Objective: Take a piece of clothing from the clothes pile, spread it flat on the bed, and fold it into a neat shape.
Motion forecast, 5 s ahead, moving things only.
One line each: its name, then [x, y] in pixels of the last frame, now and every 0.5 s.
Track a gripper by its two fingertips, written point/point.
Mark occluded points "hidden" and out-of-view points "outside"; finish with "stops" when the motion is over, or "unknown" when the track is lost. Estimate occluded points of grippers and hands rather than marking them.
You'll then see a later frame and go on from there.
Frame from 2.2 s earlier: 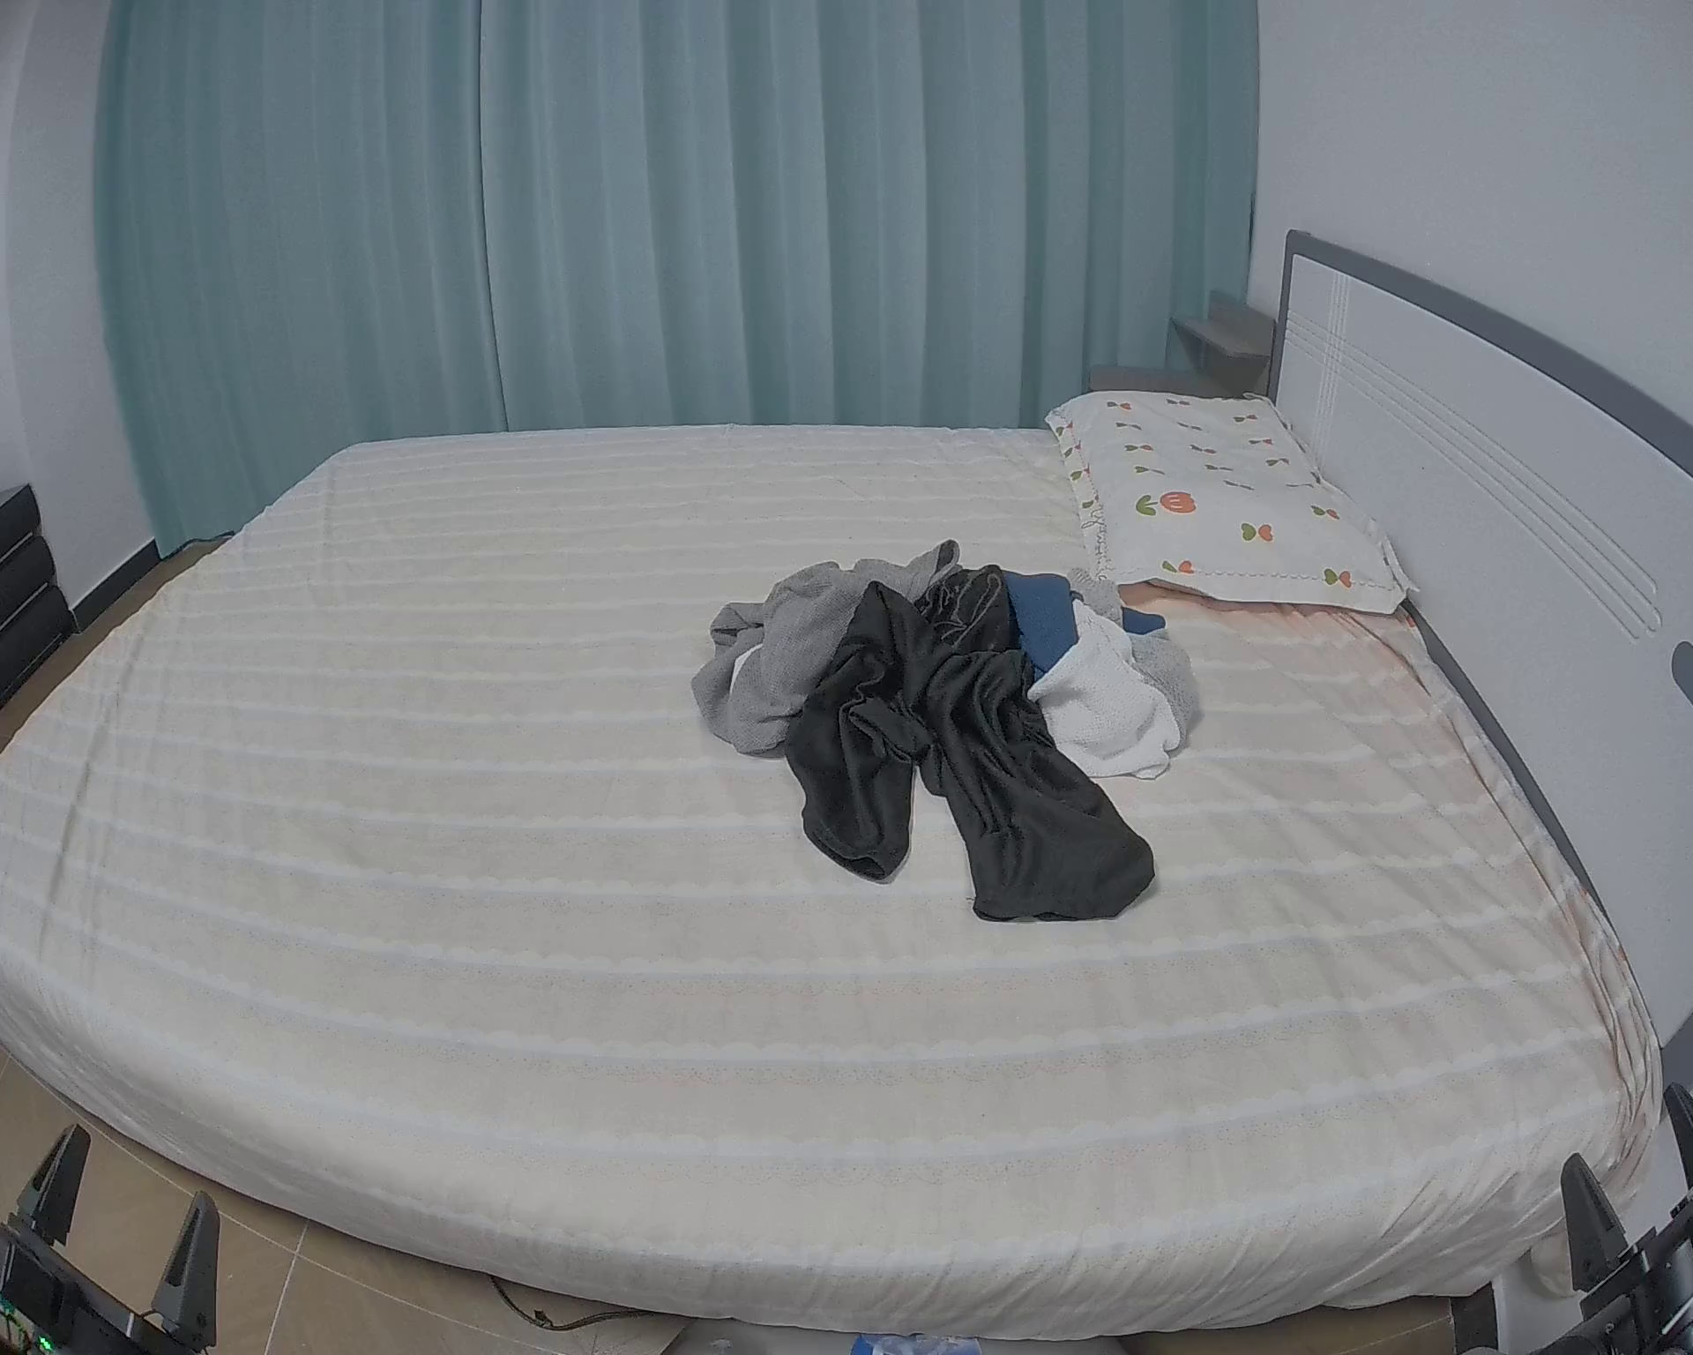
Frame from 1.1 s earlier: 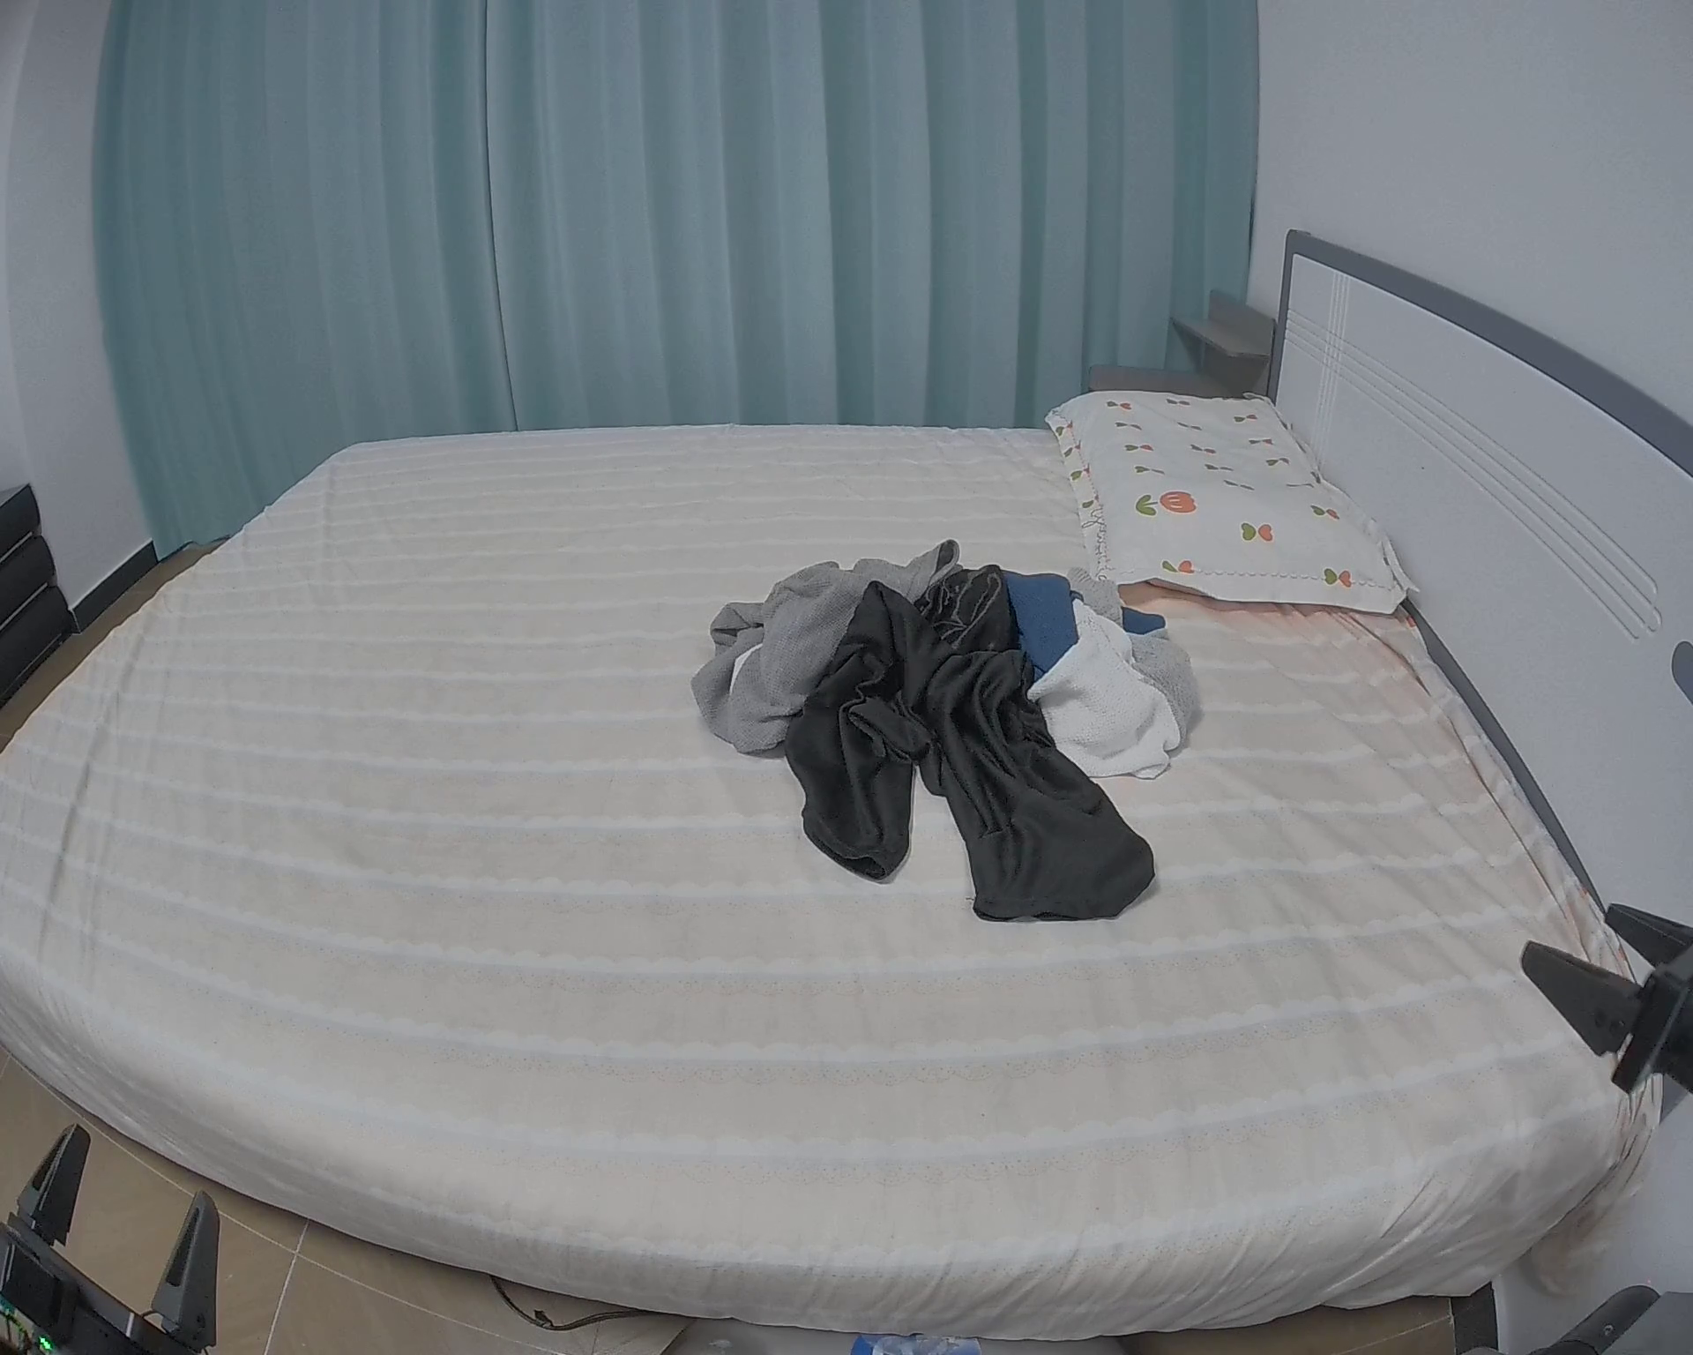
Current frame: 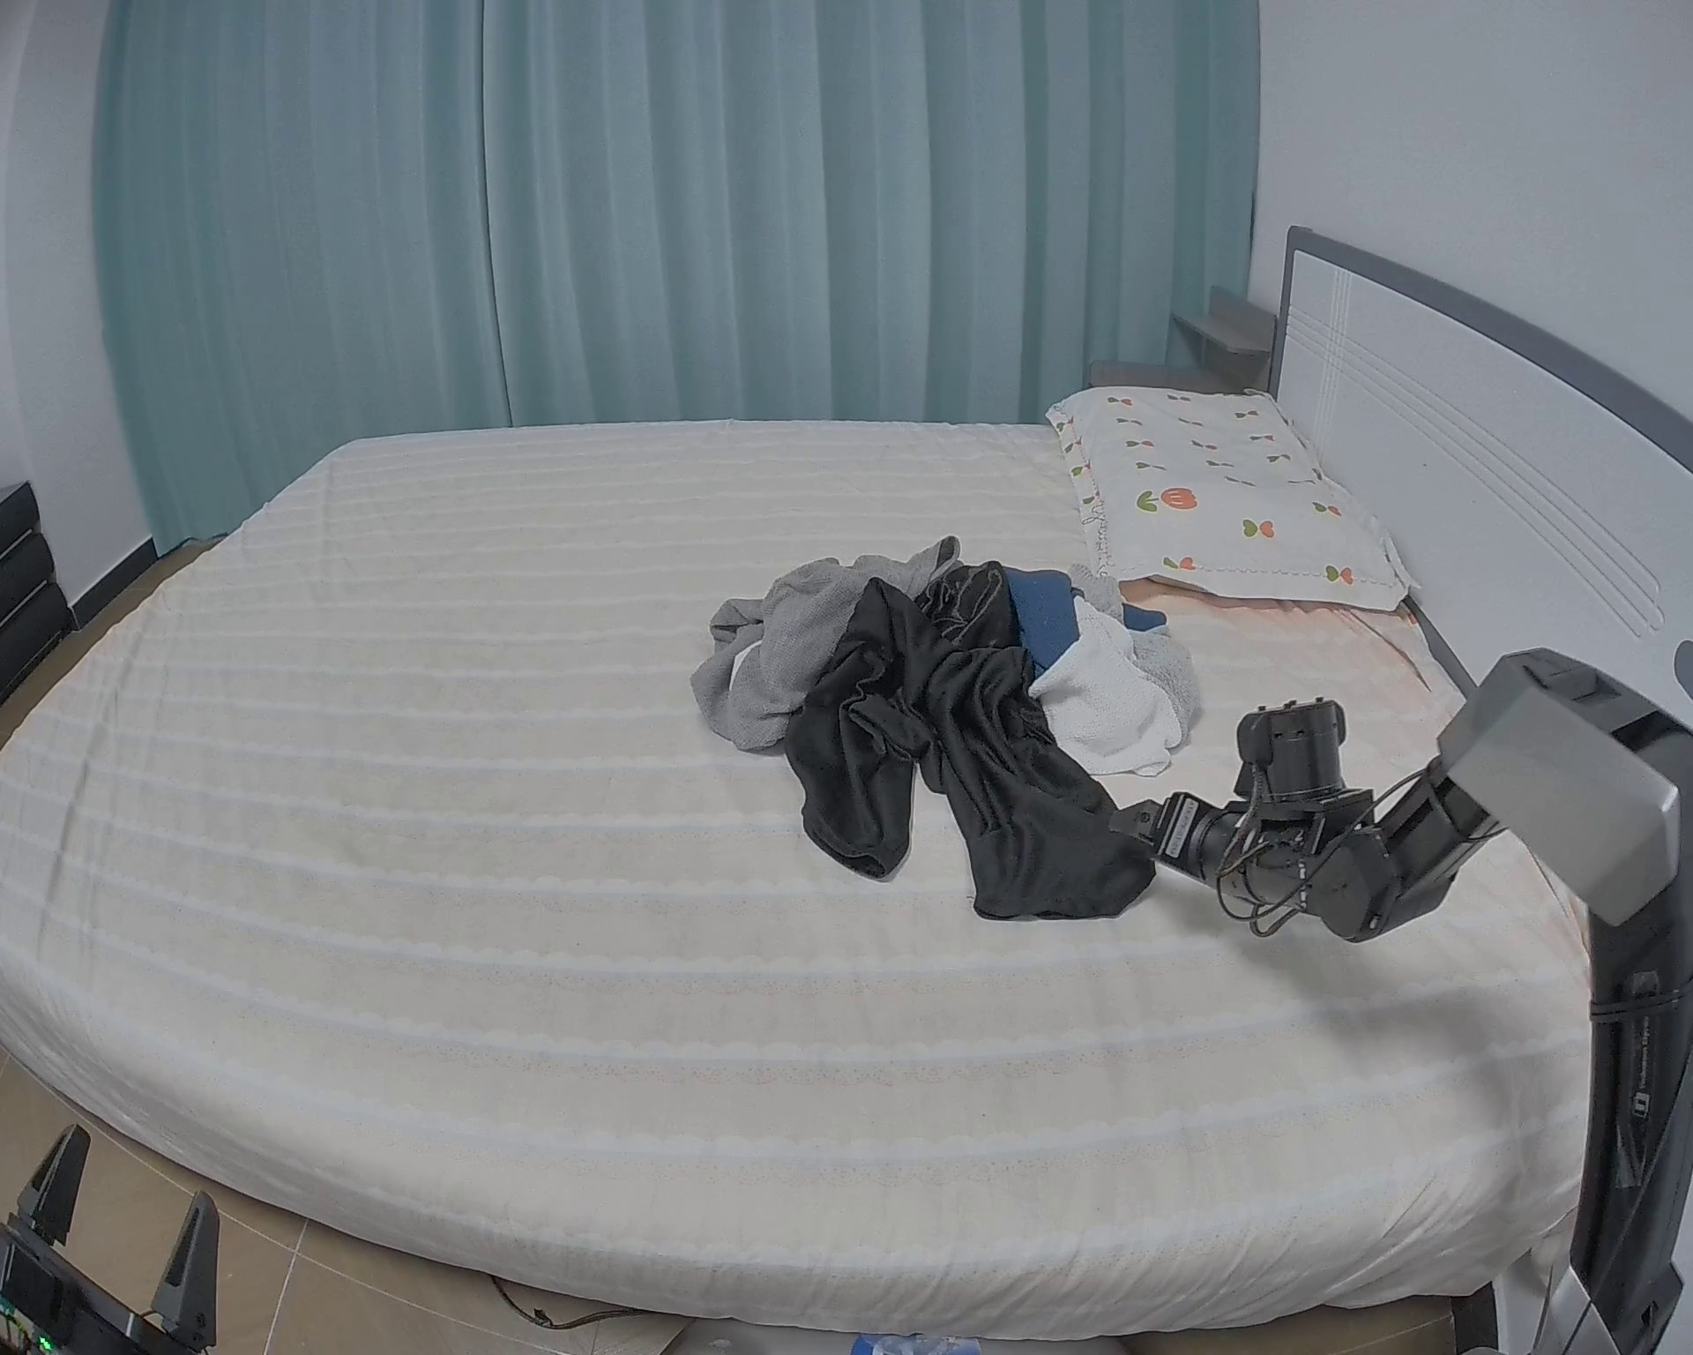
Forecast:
black T-shirt: [963, 773] [961, 771] [960, 766] [971, 754] [1019, 770] [1071, 784] [1094, 781] [1088, 771] [1082, 762] [1093, 740] [1106, 727]
robot's left gripper: [86, 1131]/[206, 1197] [86, 1132]/[206, 1197] [86, 1132]/[206, 1197] [86, 1132]/[206, 1197] [88, 1131]/[209, 1200] [88, 1128]/[216, 1206] outside/[87, 1096] [136, 975]/[265, 1063] [410, 957]/[549, 1019] [786, 886]/[950, 880] [809, 813]/[953, 786]
robot's right gripper: [1122, 809]/[1210, 852] [1071, 833]/[1135, 863] [1093, 838]/[1099, 841] [1131, 831]/[1137, 836] [1212, 699]/[1216, 703] [1278, 619]/[1281, 623] [1295, 598]/[1297, 603] [1229, 562]/[1233, 566] [1219, 535]/[1223, 539] [1220, 474]/[1224, 478] [1221, 453]/[1225, 458]

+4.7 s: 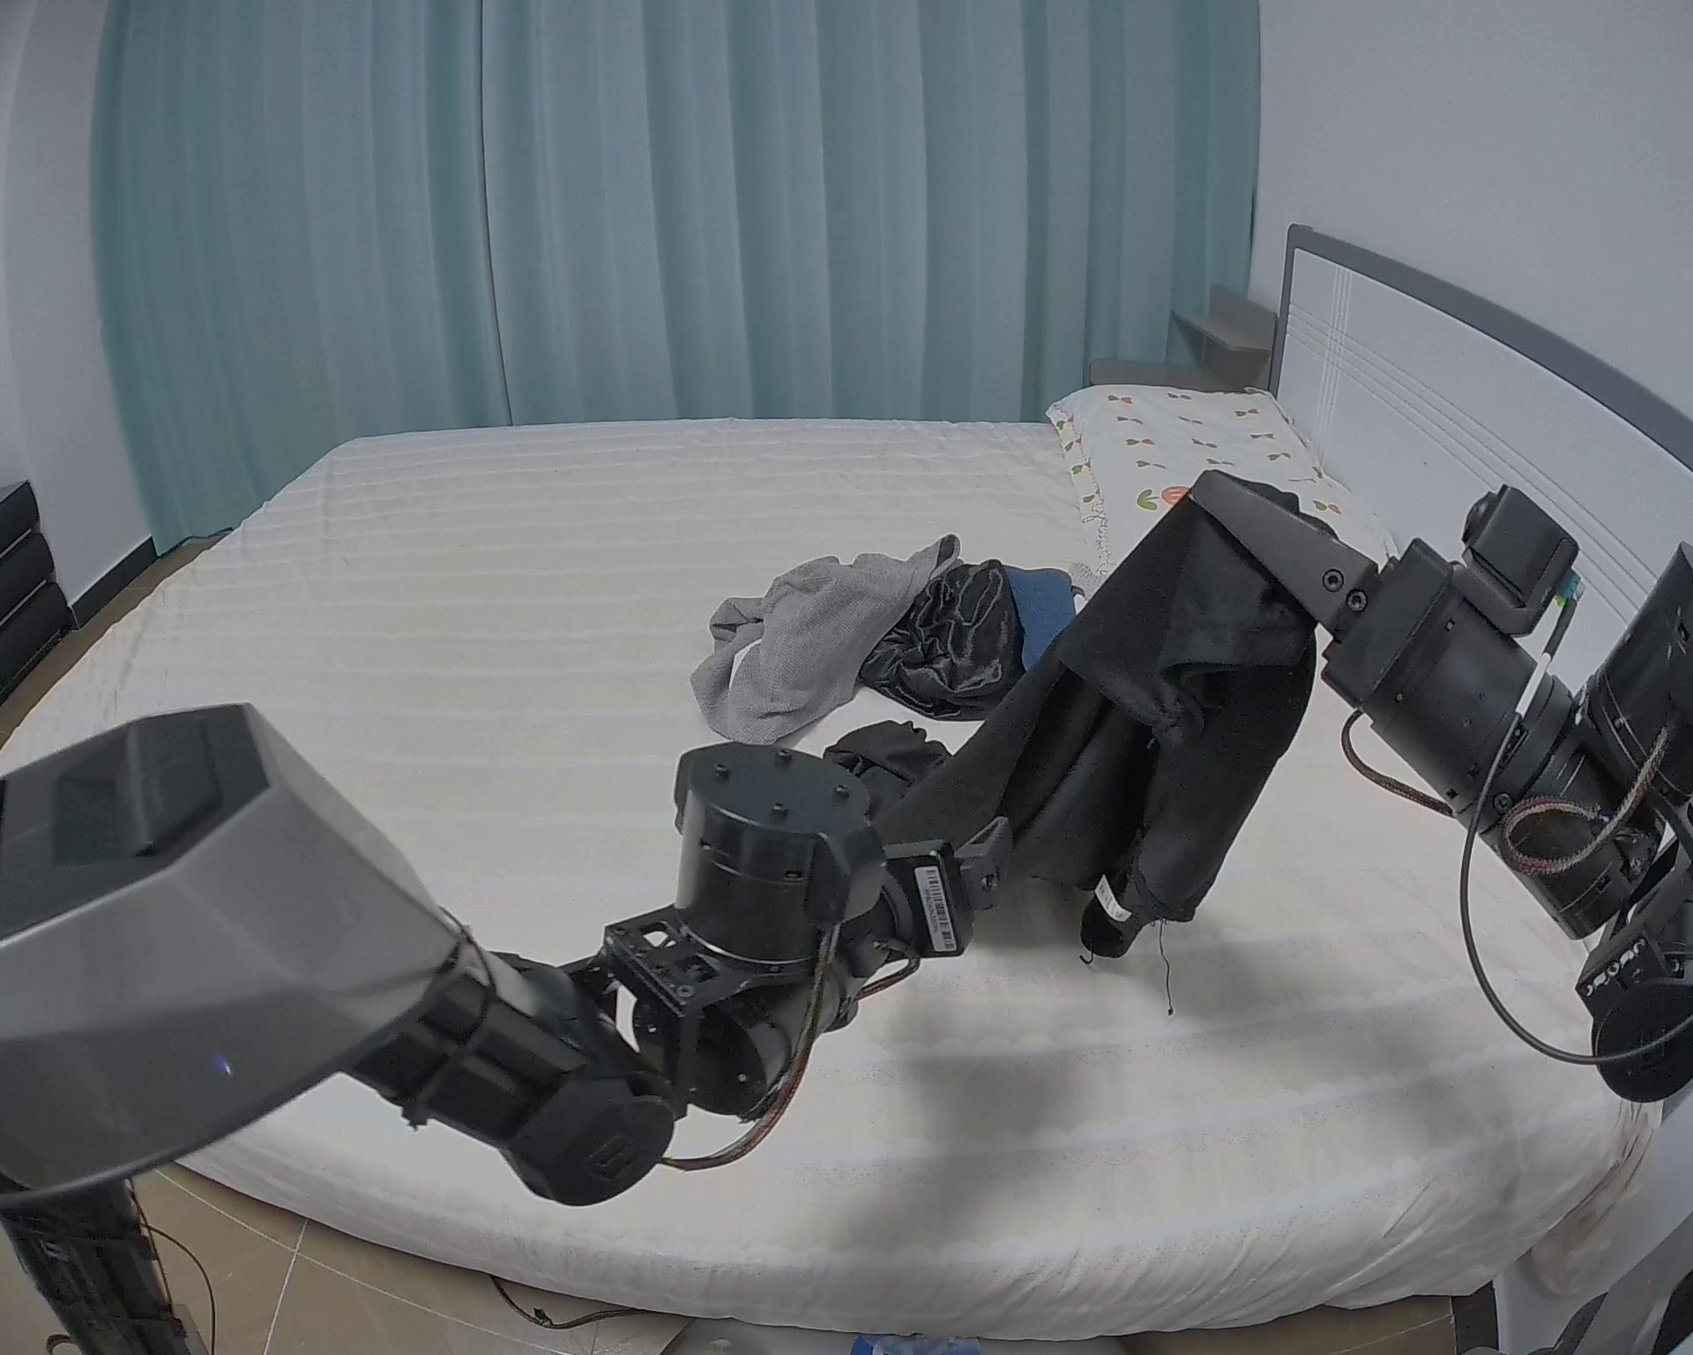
black T-shirt: [1098, 730] [1114, 723] [1137, 715] [1145, 724] [1143, 715] [1143, 701] [1143, 717] [1105, 775] [1057, 790] [1020, 805] [982, 846]
robot's left gripper: [830, 847]/[988, 829] [803, 788]/[940, 758] [753, 813]/[877, 798] [756, 946]/[876, 953] [788, 930]/[906, 955] [832, 876]/[944, 895] [867, 898]/[874, 898] [798, 894]/[806, 894] [683, 622]/[691, 617] [726, 769]/[733, 765] [739, 928]/[746, 925]
robot's right gripper: [1220, 464]/[1224, 469] [1221, 445]/[1225, 450] [1277, 394]/[1280, 400] [1285, 404]/[1288, 410] [1270, 383]/[1274, 389] [1257, 362]/[1260, 368] [1270, 374]/[1273, 381] [1219, 508]/[1224, 512] [1274, 393]/[1278, 399] [1204, 722]/[1209, 728] [1160, 829]/[1166, 833]

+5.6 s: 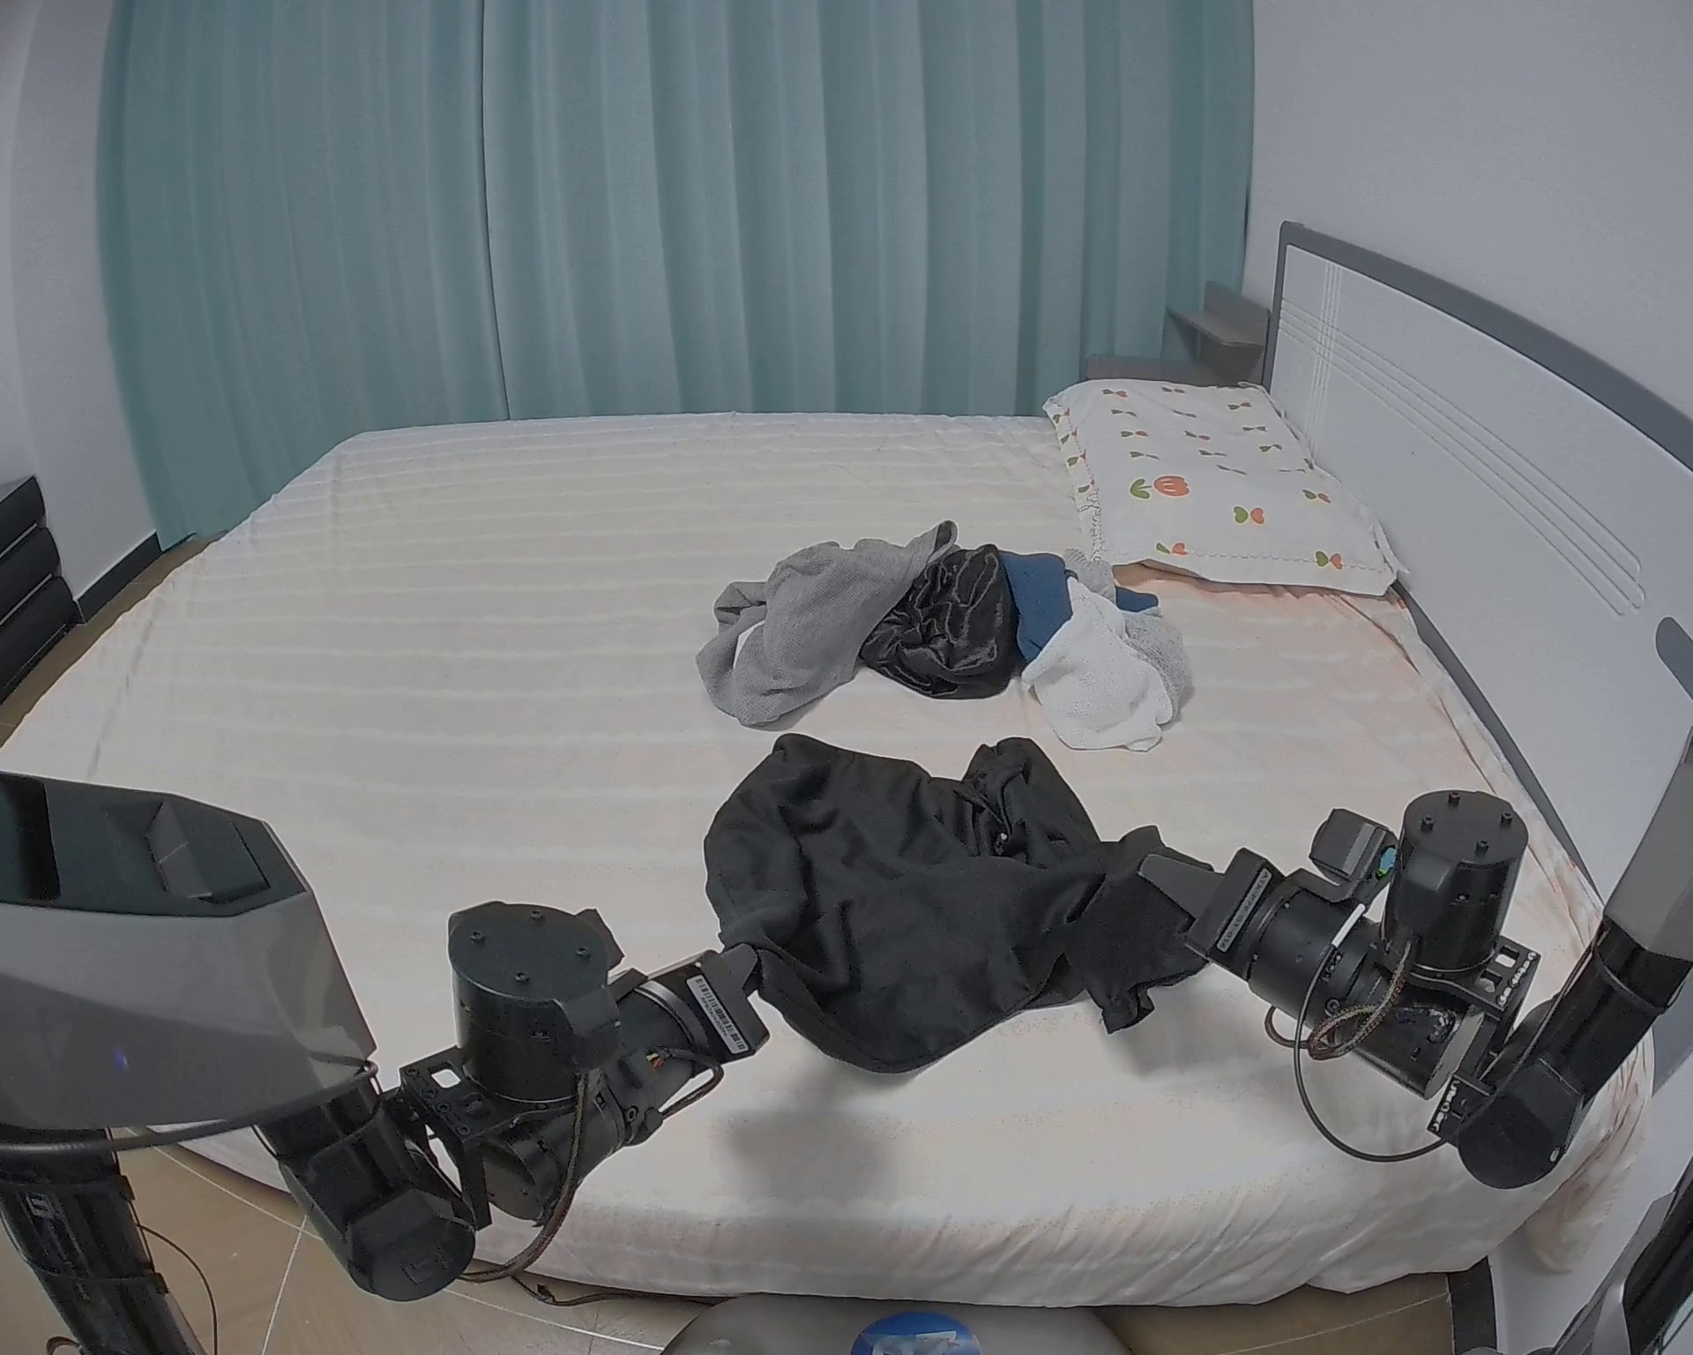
black T-shirt: [936, 895] [952, 895] [1011, 895] [1031, 903] [1051, 912] [1071, 921] [1054, 917] [1036, 912] [1019, 908] [1064, 800] [1022, 768]
robot's left gripper: [735, 955]/[741, 952] [710, 932]/[717, 929] [710, 934]/[717, 931] [708, 938]/[714, 935] [692, 933]/[698, 930] [658, 945]/[665, 942] [650, 939]/[657, 936] [643, 953]/[650, 950] [609, 922]/[616, 920] [520, 775]/[528, 773] [465, 446]/[473, 439]
robot's right gripper: [1155, 851]/[1161, 856] [1136, 856]/[1142, 860] [1134, 855]/[1140, 859] [1147, 834]/[1153, 838] [1153, 822]/[1159, 826] [1157, 815]/[1162, 819] [1160, 813]/[1167, 816] [1220, 833]/[1226, 836] [1270, 765]/[1275, 769] [1468, 524]/[1471, 529] [1482, 226]/[1486, 235]

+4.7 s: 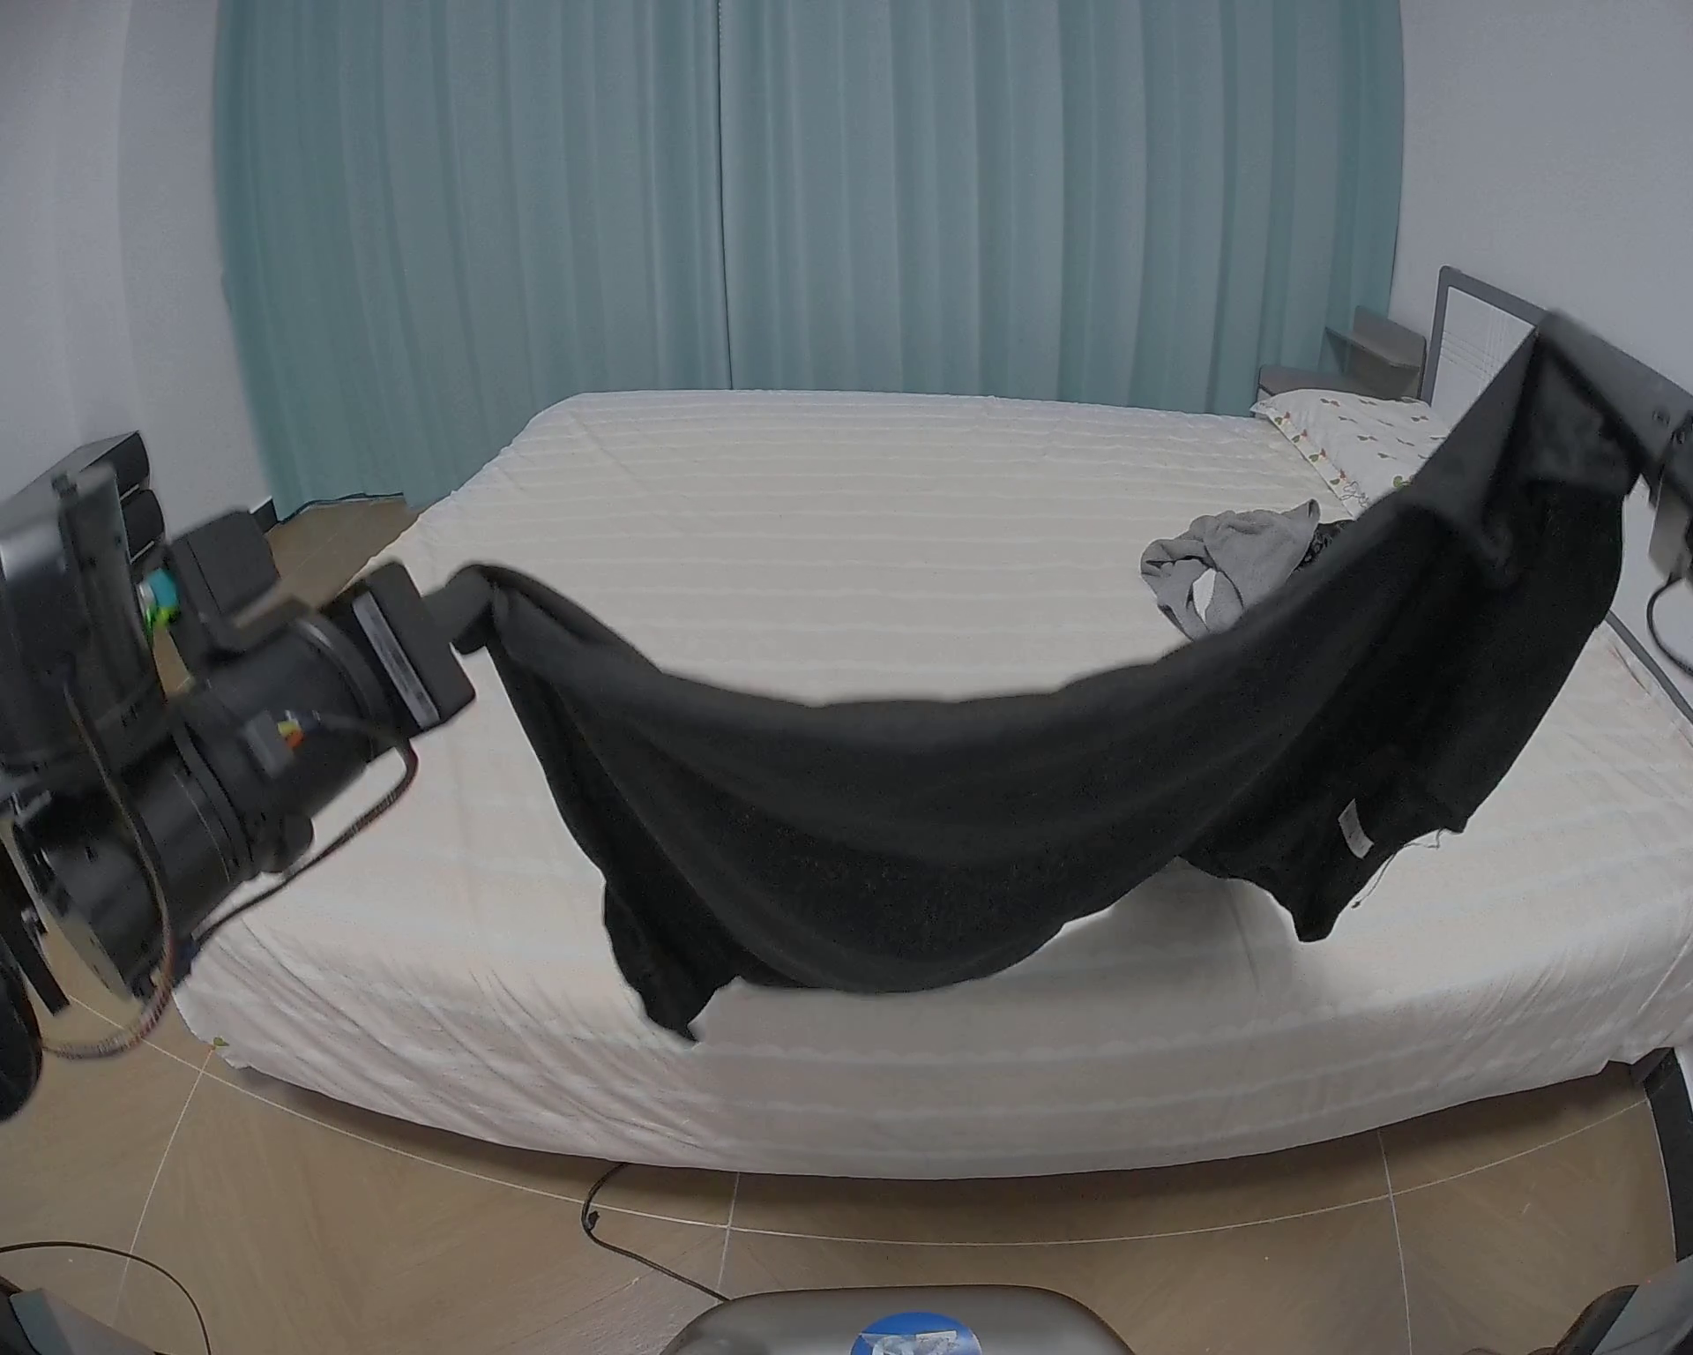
black T-shirt: [1082, 757] [981, 775] [977, 881] [972, 970] [966, 989] [960, 1008] [960, 1008] [960, 1008] [972, 1002] [981, 990] [979, 953]
robot's left gripper: [469, 594]/[478, 589] [523, 456]/[531, 450] [613, 574]/[620, 571] [663, 752]/[669, 749] [582, 845]/[674, 790] [541, 869]/[614, 790] [556, 957]/[627, 866] [551, 970]/[621, 877] [549, 1004]/[621, 914] [544, 1015]/[617, 926] [532, 1047]/[610, 957]
robot's right gripper: [1564, 300]/[1565, 309] [1397, 256]/[1402, 264] [1261, 376]/[1267, 382] [1195, 621]/[1201, 625] [1177, 715]/[1252, 761] [1247, 754]/[1302, 820] [1202, 804]/[1249, 878] [1218, 840]/[1220, 845] [1304, 755]/[1307, 760] [1280, 739]/[1319, 816] [1310, 824]/[1353, 905]

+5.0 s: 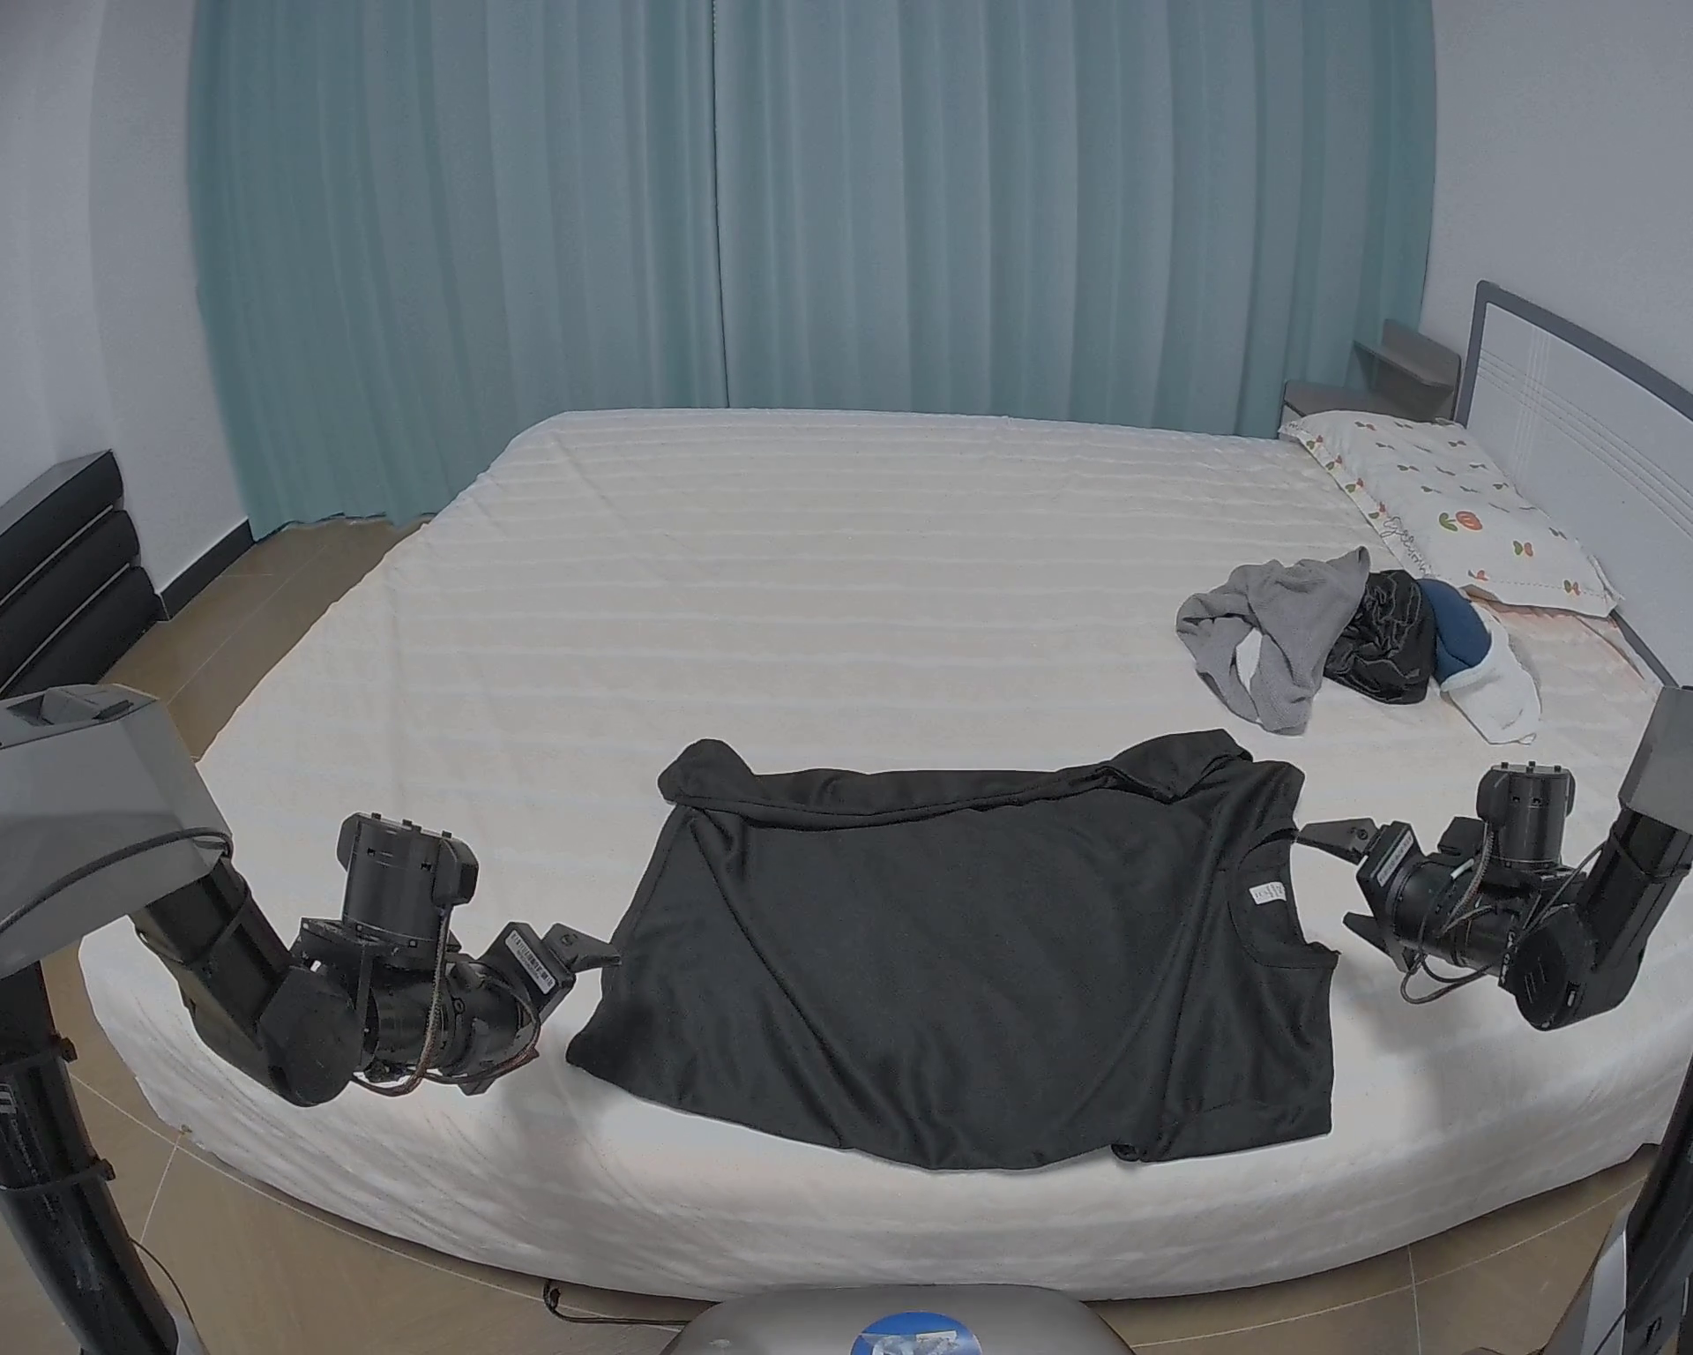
black T-shirt: [979, 953] [977, 941] [963, 940] [952, 943] [942, 947] [939, 945] [936, 942] [930, 922] [924, 904] stops
robot's left gripper: [532, 1047]/[610, 957] [548, 1080]/[632, 995] [550, 1082]/[634, 997] [548, 1078]/[633, 996] [558, 1055]/[595, 1026] [557, 1059]/[562, 1055] [540, 1056]/[545, 1052] [530, 1025]/[535, 1021] [524, 1004]/[529, 1000] stops
robot's right gripper: [1310, 824]/[1353, 905] [1316, 861]/[1359, 942] [1296, 880]/[1342, 959] [1291, 891]/[1339, 968] [1271, 925]/[1328, 992] [1253, 989]/[1317, 1039] [1264, 1000]/[1272, 1006] [1279, 882]/[1283, 885] [1252, 794]/[1256, 797] [1194, 782]/[1236, 811] [1212, 841]/[1277, 889]

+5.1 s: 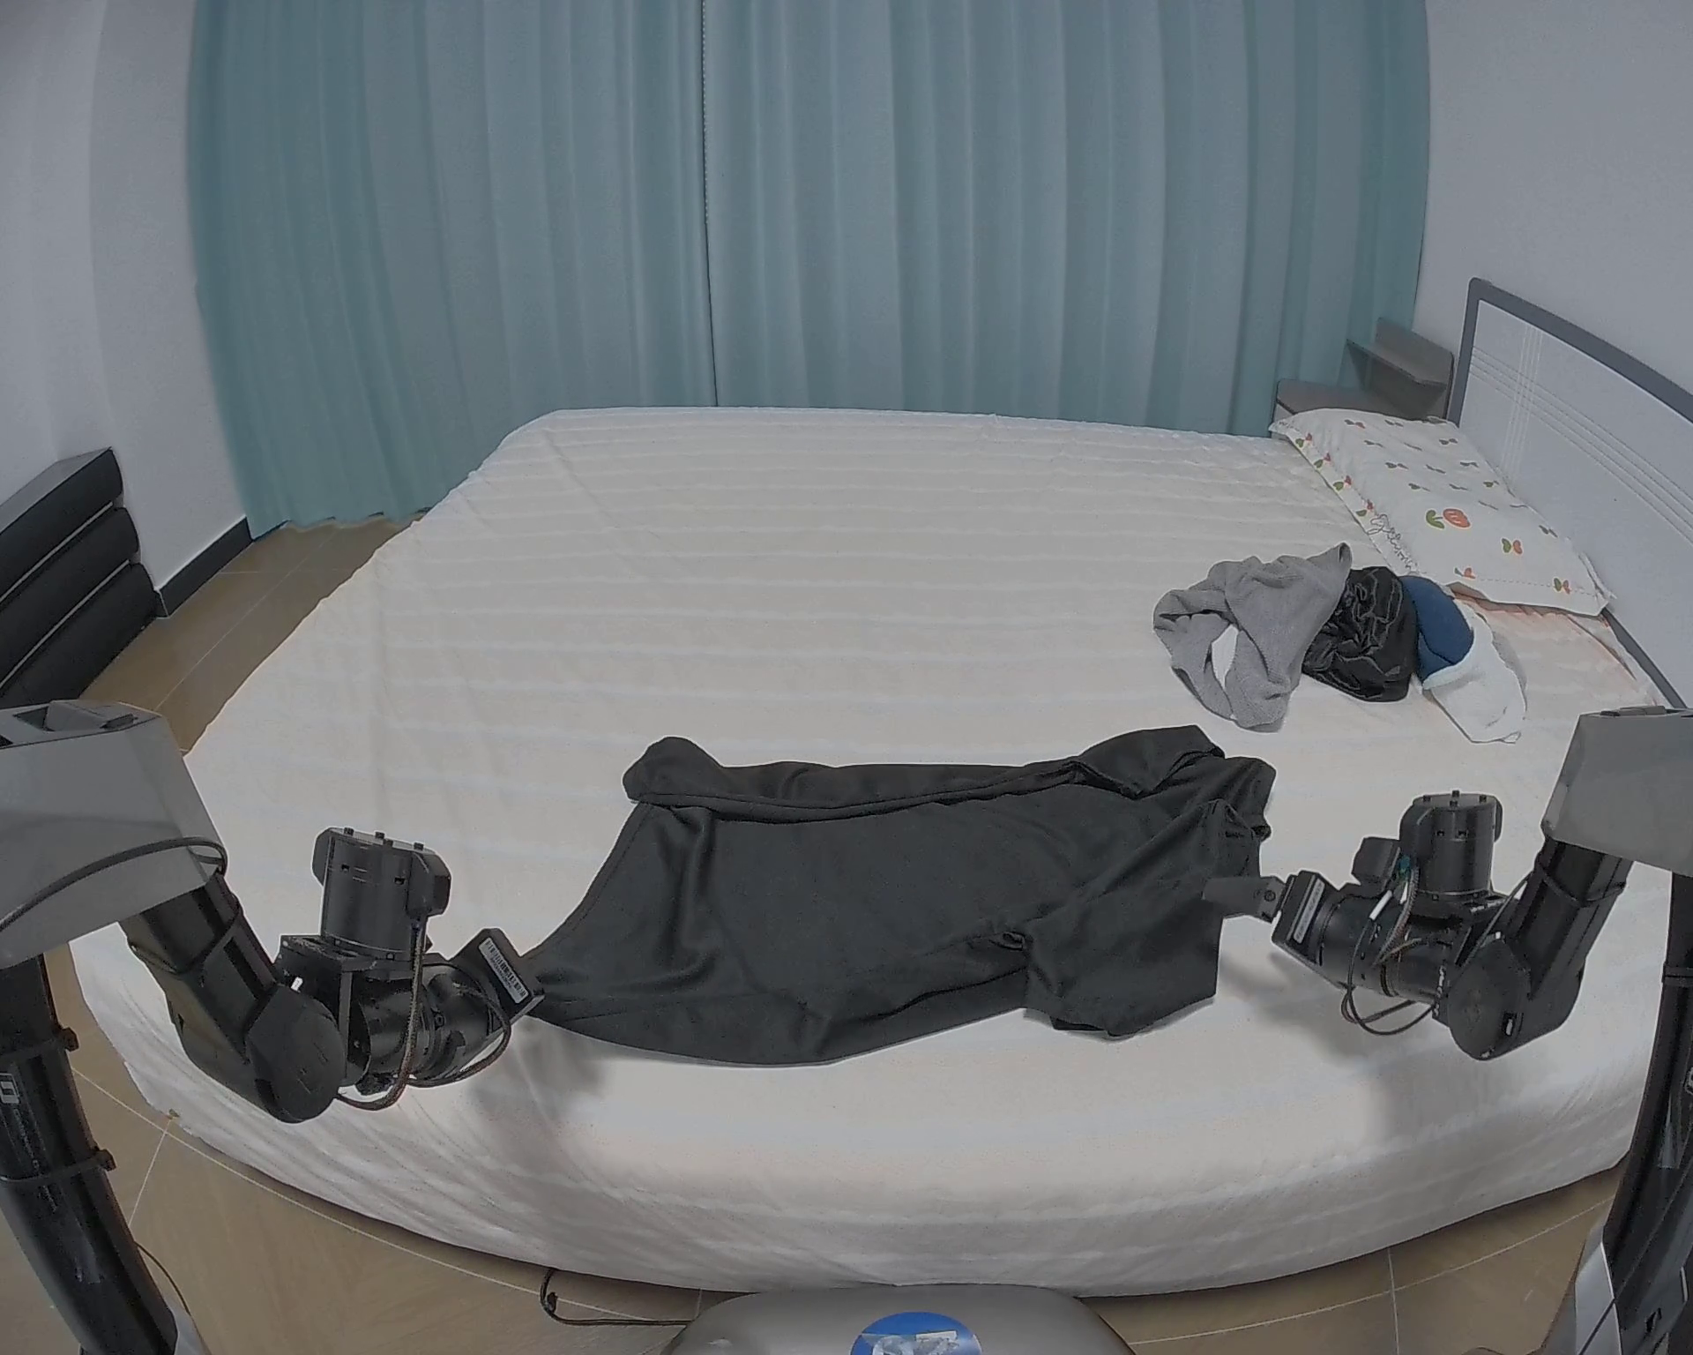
black T-shirt: [915, 897] [915, 897] [921, 903] [928, 919] [938, 964] [940, 987] stops
robot's left gripper: [524, 999]/[529, 995] [524, 998]/[528, 994] [524, 1002]/[529, 998] [512, 1050]/[518, 1047] [486, 1120]/[493, 1119] [471, 1154]/[537, 1142] [471, 1128]/[579, 1080] [463, 1107]/[565, 1052] [461, 1109]/[558, 1051] [463, 1119]/[561, 1062] [465, 1124]/[563, 1067]
robot's right gripper: [1212, 876]/[1277, 923] [1165, 941]/[1233, 980] [1175, 970]/[1184, 975] [1256, 1016]/[1260, 1018] [1312, 1095]/[1316, 1096] [1308, 1137]/[1323, 1141] [1305, 1062]/[1373, 1094] [1279, 1034]/[1347, 1062] [1329, 1094]/[1332, 1095] [1352, 1112]/[1356, 1113] [1284, 1045]/[1349, 1074]

